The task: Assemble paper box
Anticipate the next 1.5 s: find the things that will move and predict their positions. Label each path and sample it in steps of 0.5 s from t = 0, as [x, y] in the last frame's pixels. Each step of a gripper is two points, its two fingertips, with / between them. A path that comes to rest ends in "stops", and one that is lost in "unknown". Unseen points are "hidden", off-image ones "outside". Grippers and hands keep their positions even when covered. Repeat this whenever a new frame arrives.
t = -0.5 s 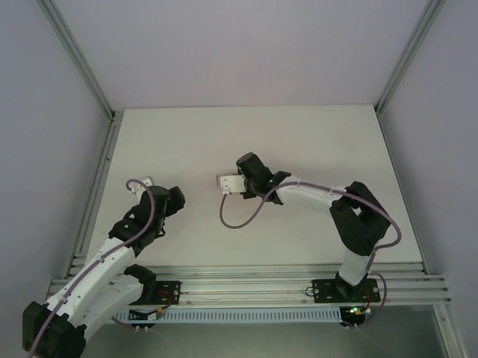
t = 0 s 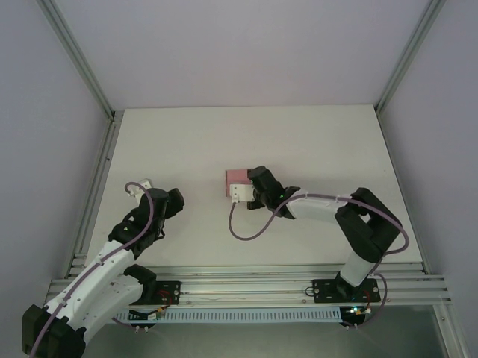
robot's left gripper: [146, 202]/[172, 190] [145, 198]/[171, 186] [137, 178]/[163, 169] [144, 182]/[169, 178]
robot's right gripper: [250, 192]/[251, 172] [253, 188]/[267, 162] [321, 173]/[347, 177] [320, 169]/[345, 173]

